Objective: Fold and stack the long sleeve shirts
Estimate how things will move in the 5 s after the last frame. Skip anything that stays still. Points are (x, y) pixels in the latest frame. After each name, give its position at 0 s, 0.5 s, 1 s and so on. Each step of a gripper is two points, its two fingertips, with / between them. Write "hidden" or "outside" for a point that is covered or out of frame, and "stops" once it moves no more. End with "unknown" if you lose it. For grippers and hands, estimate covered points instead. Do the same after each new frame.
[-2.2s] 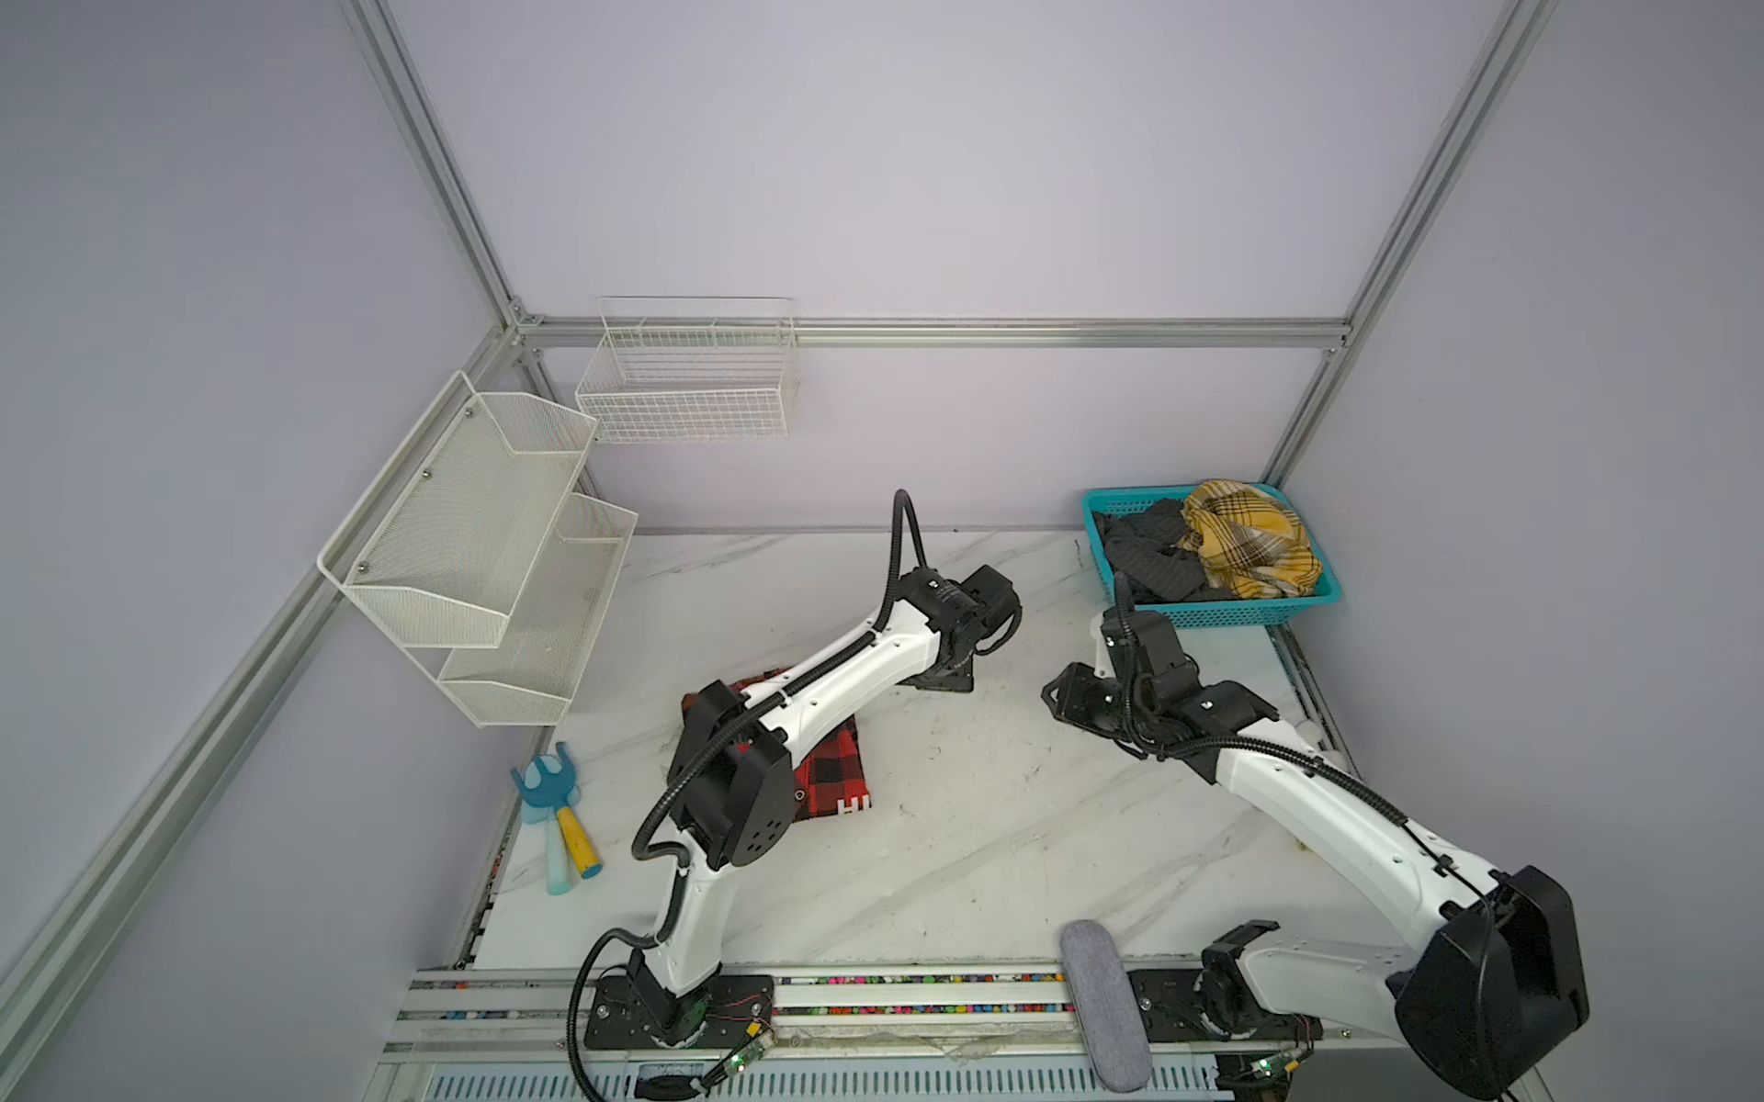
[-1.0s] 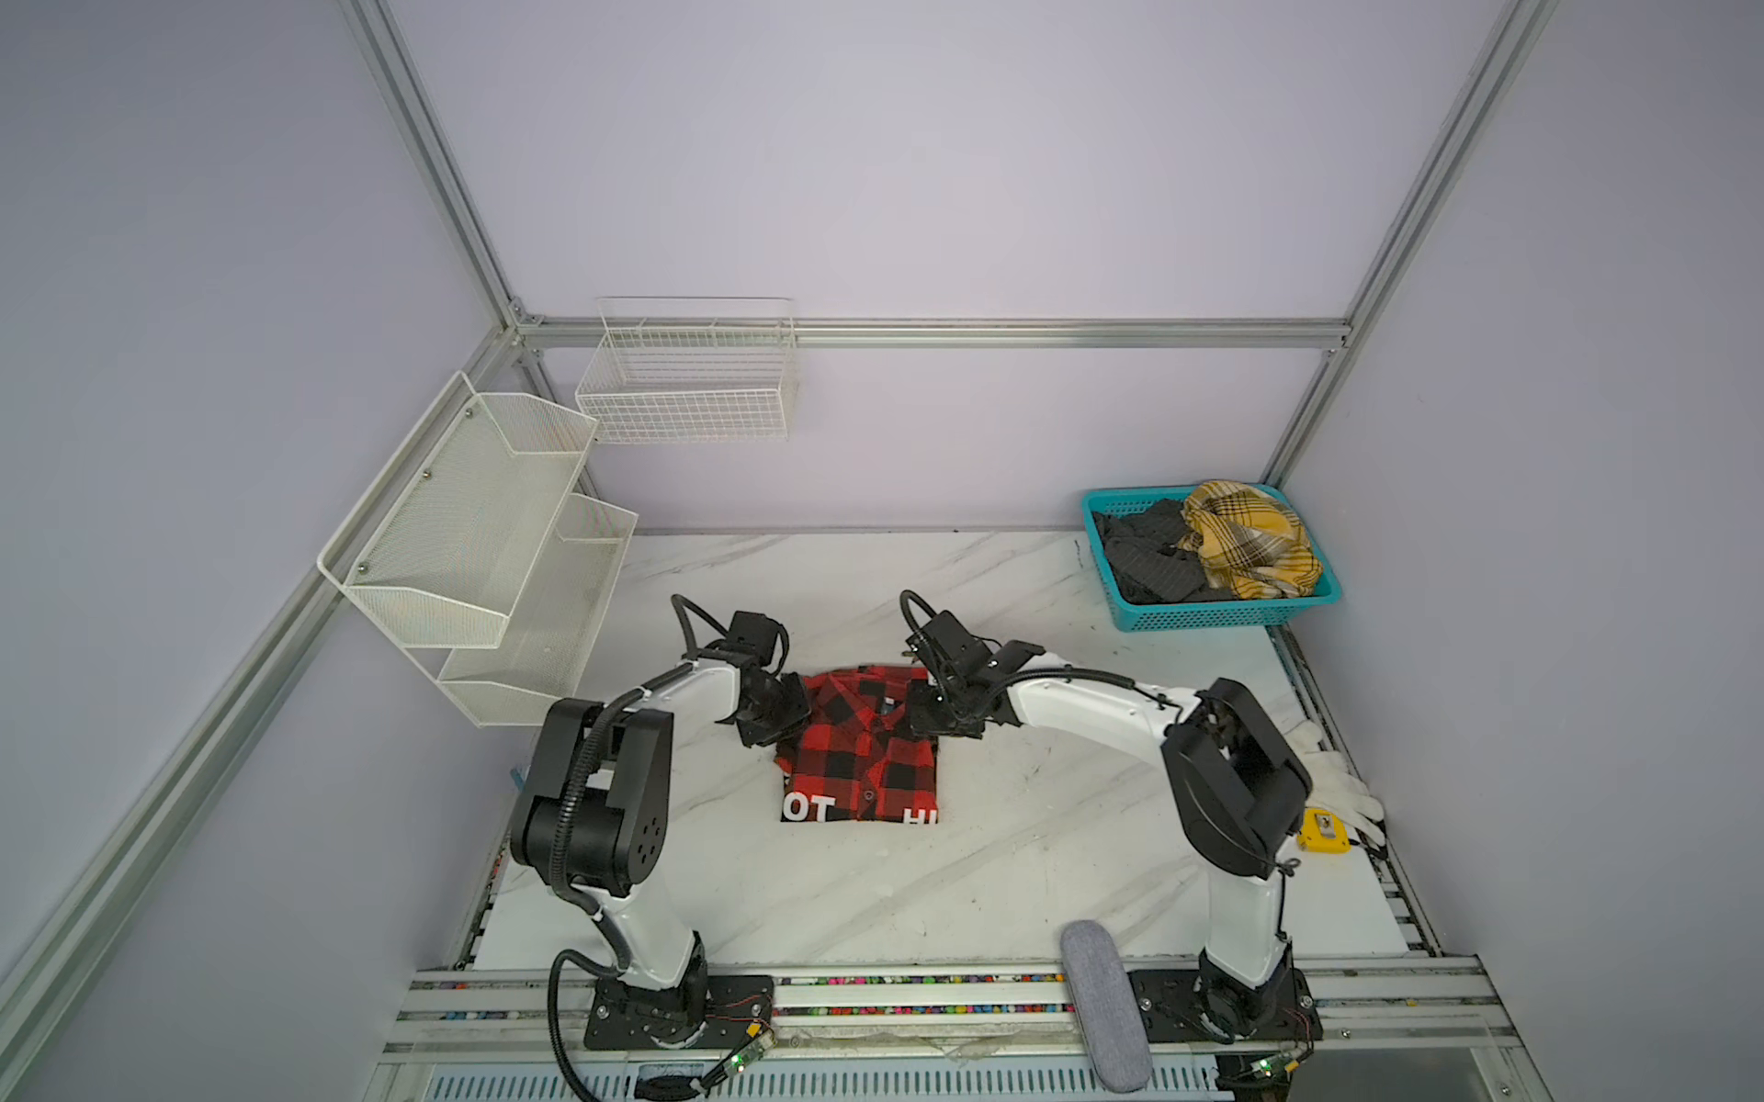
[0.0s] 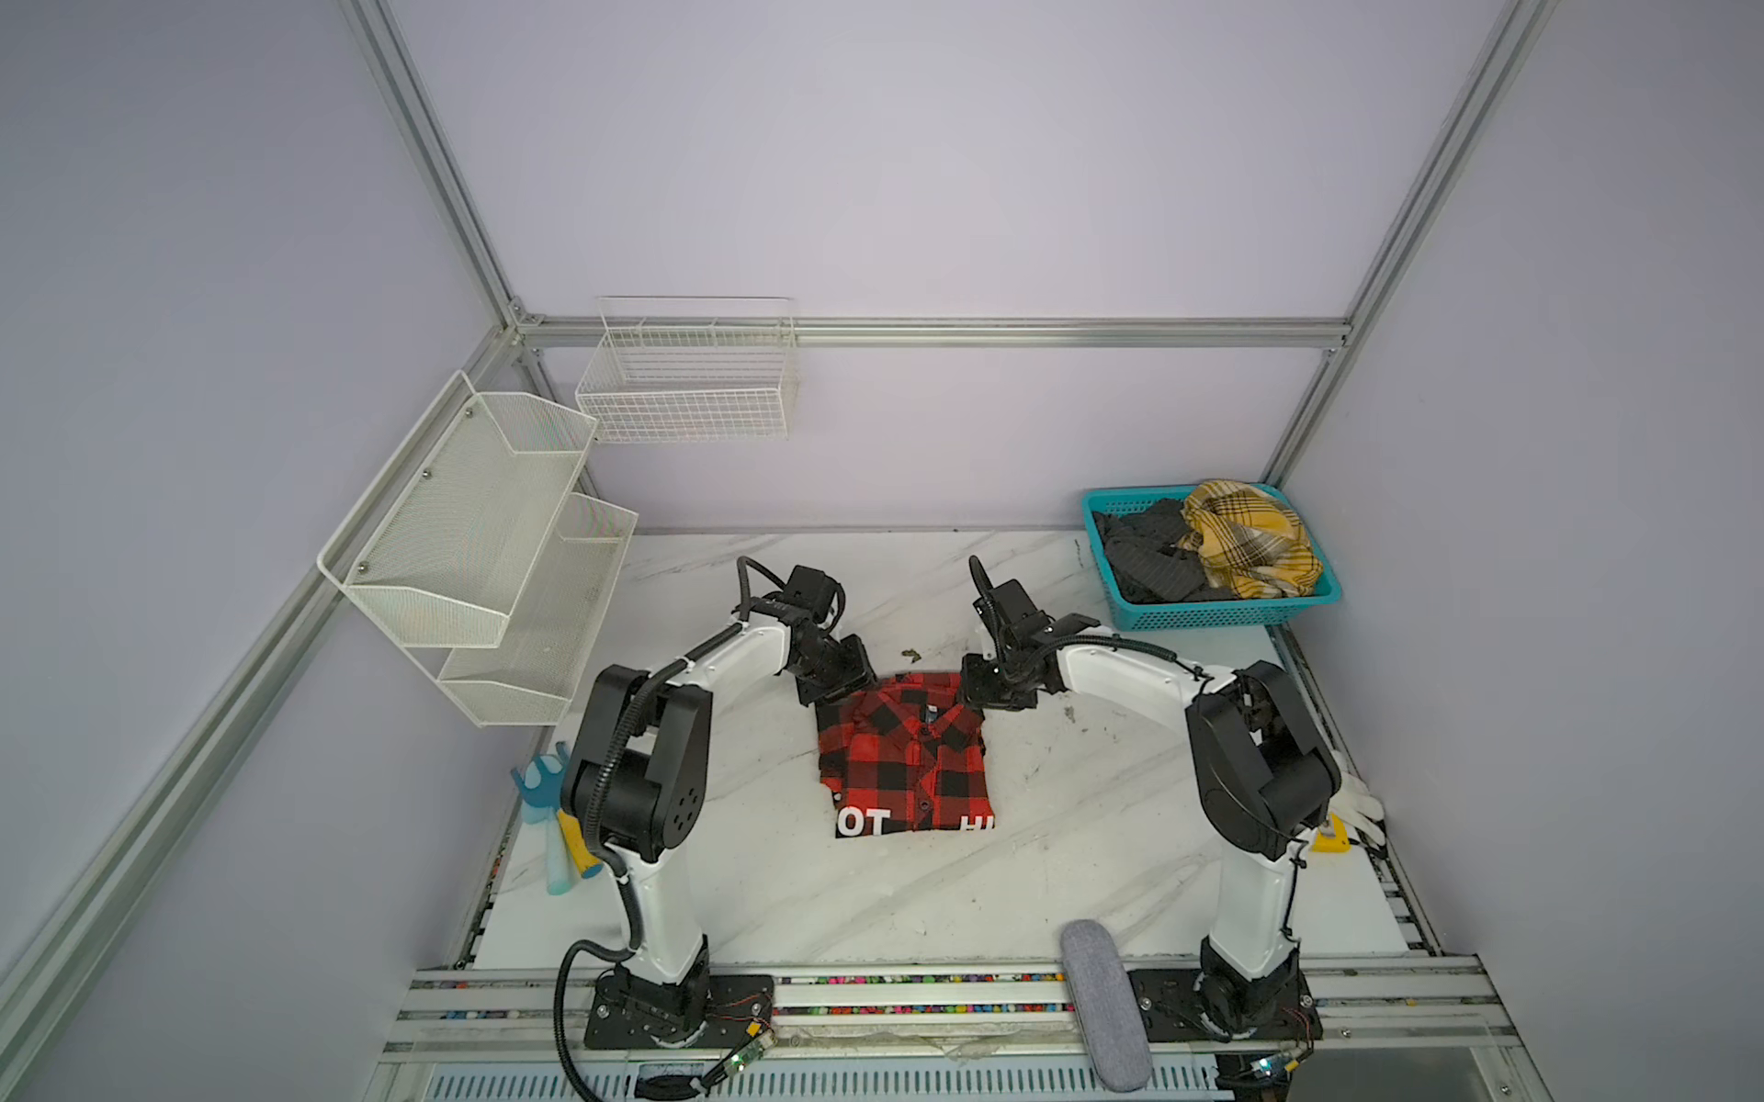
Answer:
red and black plaid shirt: (904, 752) (902, 752) (897, 747) (891, 738) (887, 730) (885, 722) stops
robot's left gripper: (856, 698)/(881, 685) (874, 690)/(877, 689) (840, 684)/(840, 684) (824, 704)/(825, 704) (829, 676)/(829, 675) (804, 684)/(840, 669) (821, 658)/(840, 647) (839, 720)/(848, 716) (836, 699)/(856, 690) (844, 677)/(856, 671) (843, 666)/(865, 655)
robot's right gripper: (958, 697)/(981, 698) (967, 695)/(967, 695) (936, 662)/(936, 662) (918, 669)/(918, 669) (927, 658)/(927, 658) (913, 639)/(938, 640) (924, 674)/(933, 674) (935, 737)/(939, 737) (934, 674)/(941, 675) (930, 662)/(935, 663) (936, 657)/(944, 657)

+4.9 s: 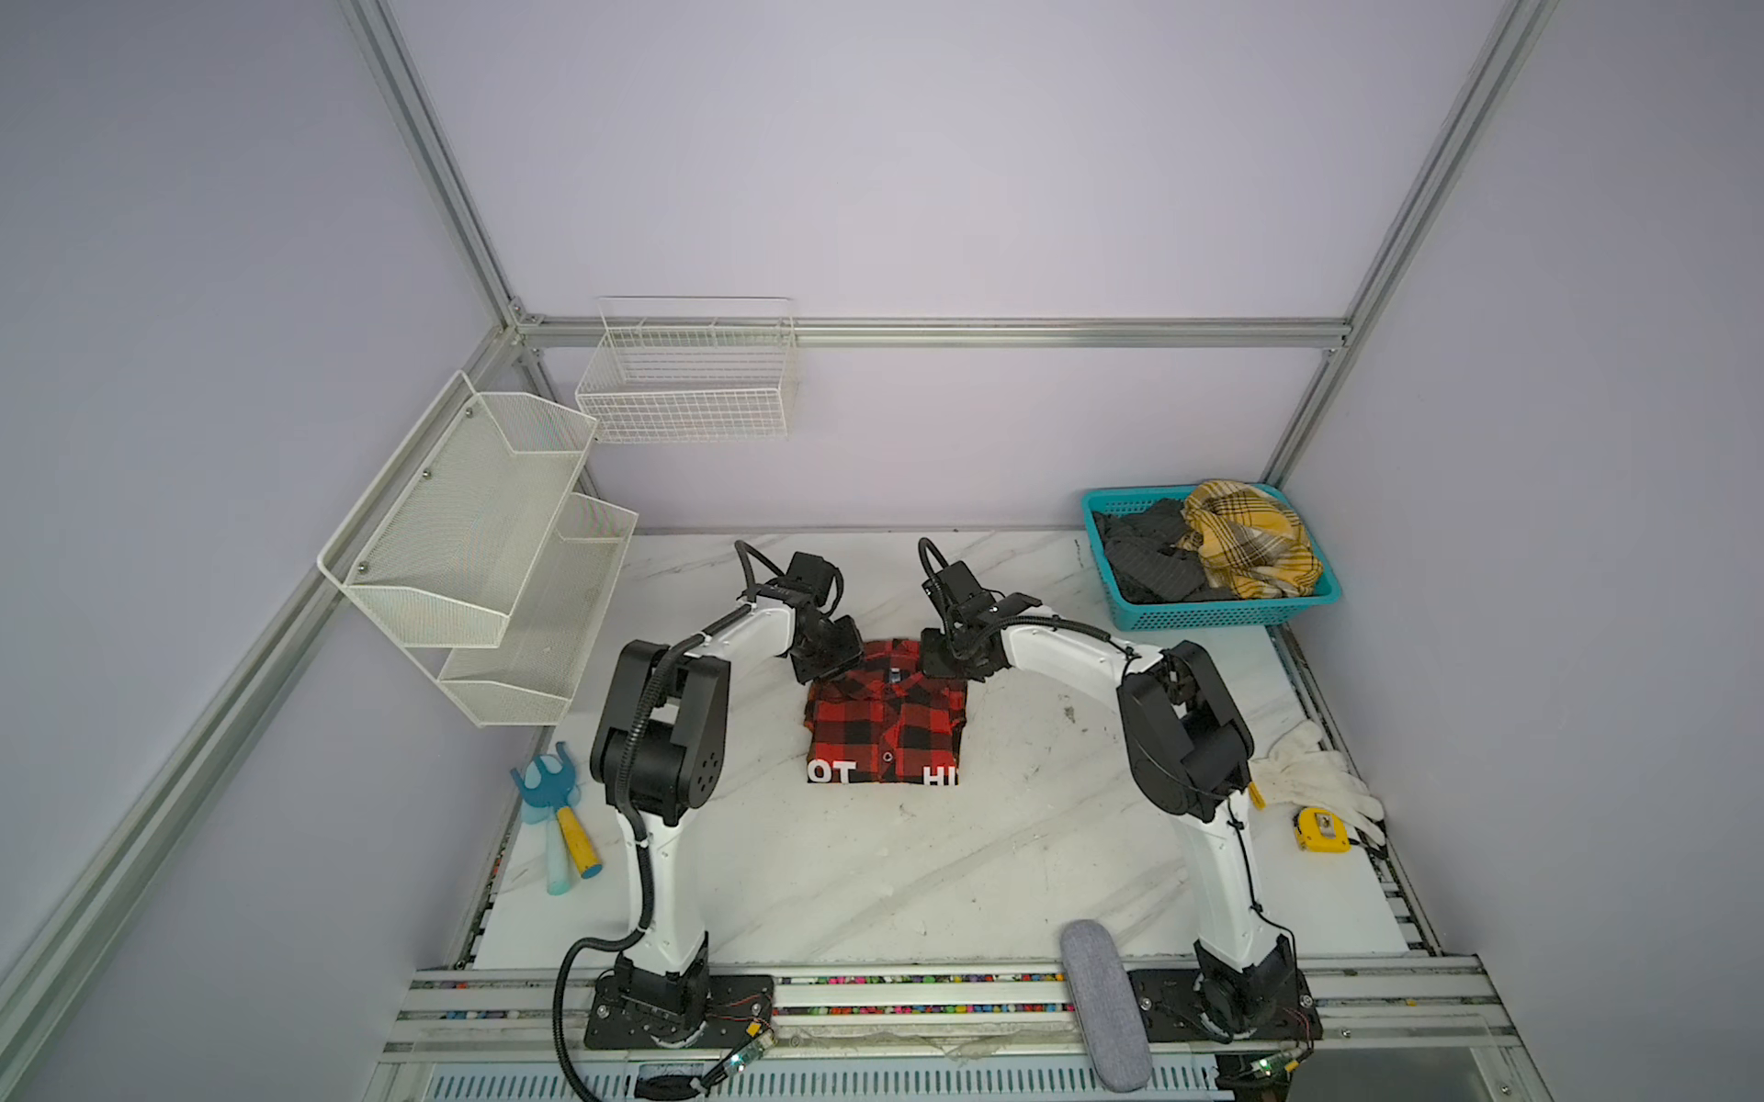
robot's left gripper: (846, 672)/(865, 663) (831, 665)/(850, 655) (831, 721)/(845, 713) (845, 734)/(858, 727) (835, 713)/(850, 705) (835, 725)/(847, 718) (832, 727)/(847, 719) (778, 693)/(817, 673) (780, 733)/(815, 700) (802, 725)/(824, 696) (808, 725)/(828, 699)
robot's right gripper: (934, 664)/(940, 664) (920, 656)/(931, 655) (927, 726)/(938, 725) (945, 736)/(954, 735) (913, 689)/(924, 688) (902, 714)/(911, 713) (902, 720)/(911, 720) (920, 682)/(932, 682) (965, 703)/(976, 704) (966, 710)/(973, 711) (945, 720)/(964, 723)

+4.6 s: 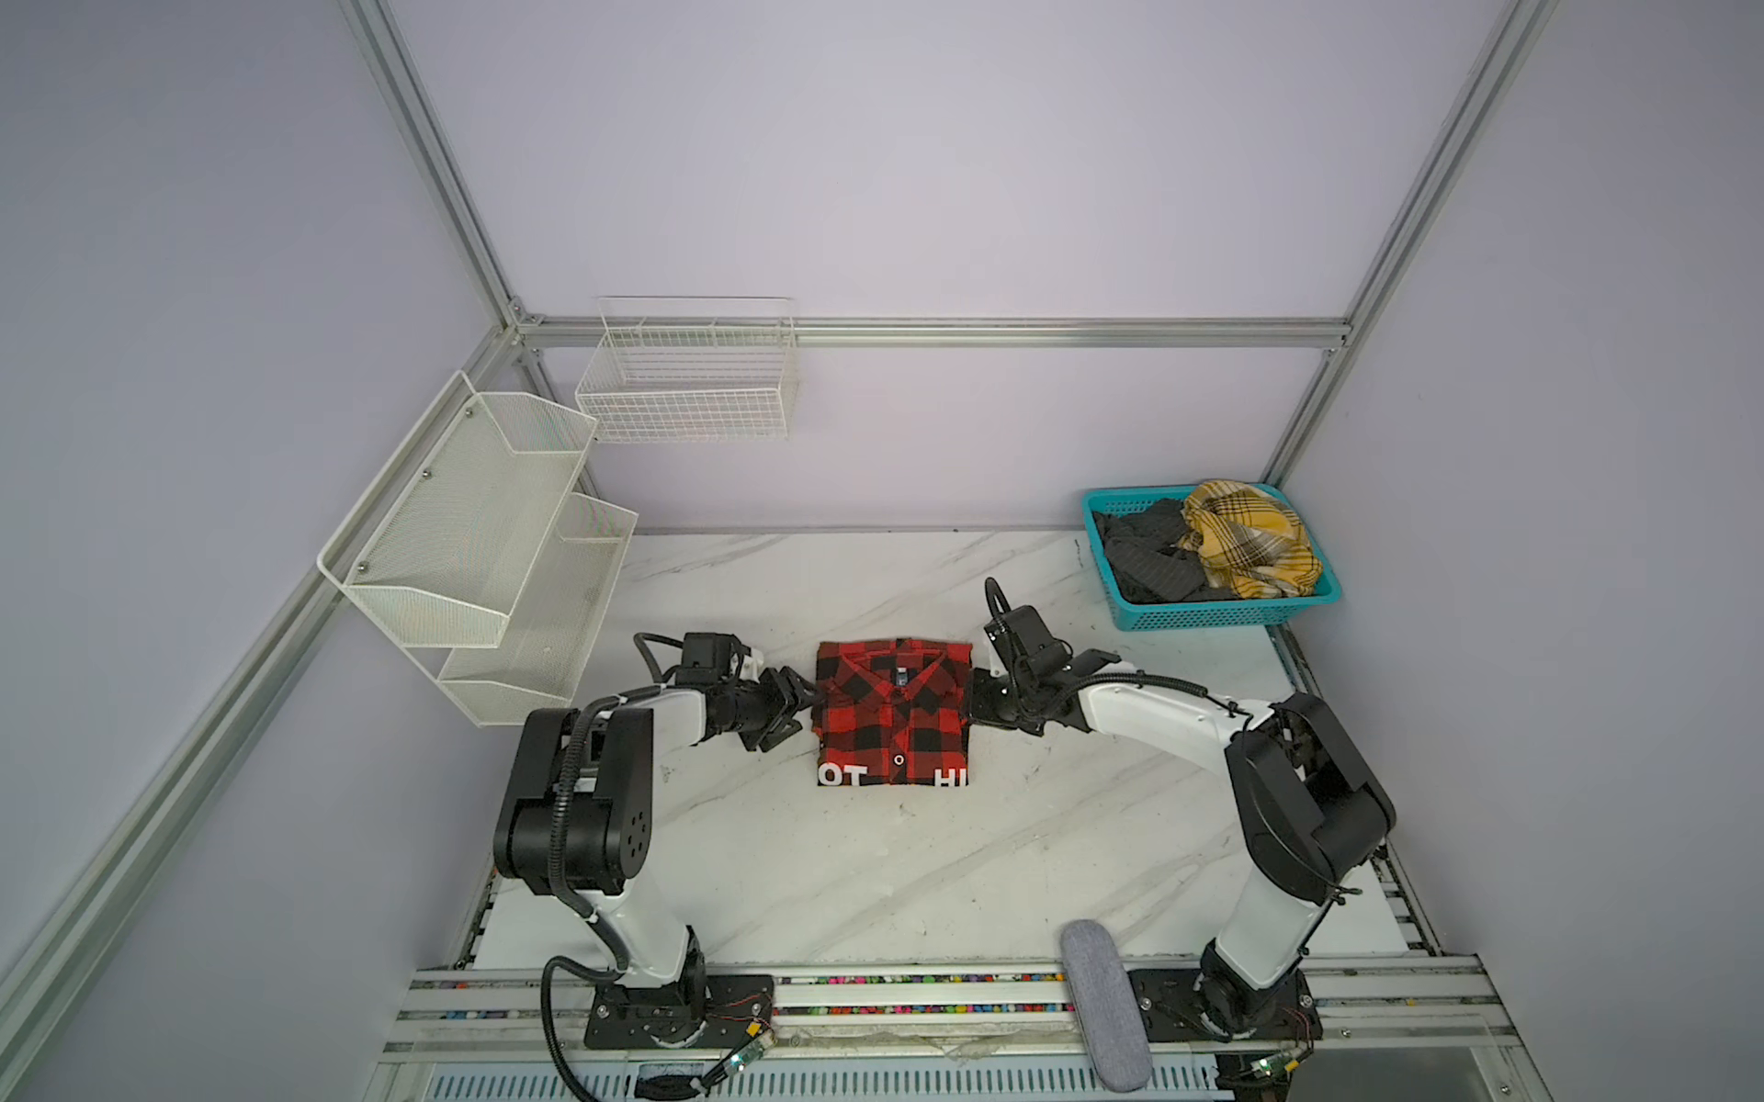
red and black plaid shirt: (893, 714) (893, 714) (893, 710) (860, 692) (785, 639) (744, 612) (735, 613) stops
robot's left gripper: (802, 725)/(825, 696) (814, 724)/(834, 699) (841, 708)/(844, 703) (830, 692)/(831, 691) (720, 612)/(721, 612) (682, 589)/(682, 589) (658, 602)/(698, 590) (709, 591)/(736, 579) (740, 656)/(754, 648) (739, 642)/(770, 624) (727, 592)/(783, 579)
robot's right gripper: (960, 707)/(971, 709) (944, 721)/(964, 724) (938, 719)/(957, 722) (950, 698)/(968, 702) (959, 681)/(976, 685) (952, 667)/(968, 671) (951, 670)/(967, 674) (961, 670)/(977, 673) (969, 685)/(984, 688) (975, 663)/(991, 666) (1064, 583)/(1101, 593)

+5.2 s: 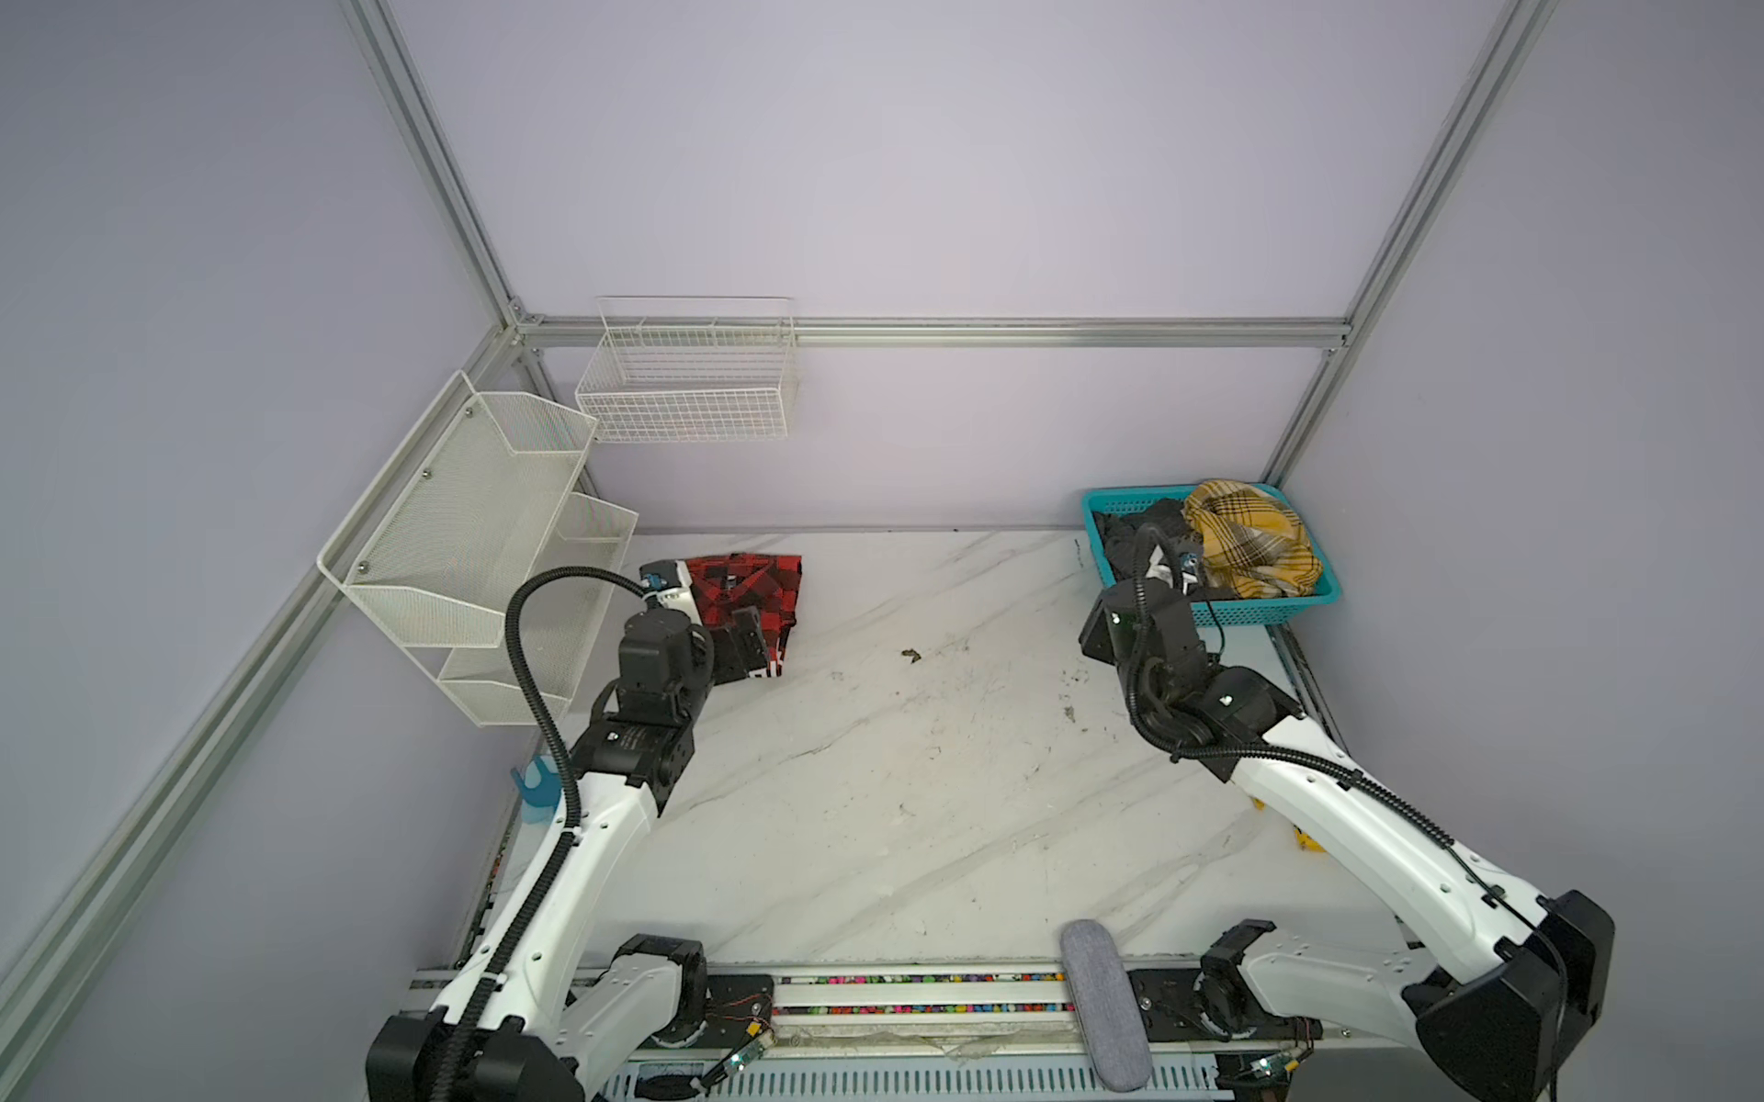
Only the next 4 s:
robot's left gripper: (683, 630)/(753, 614) (653, 713)/(722, 701) (649, 687)/(716, 674) (672, 678)/(738, 671) stops
robot's right gripper: (1103, 599)/(1147, 614) (1211, 650)/(1270, 690) (1204, 670)/(1266, 708) (1135, 635)/(1197, 649) stops

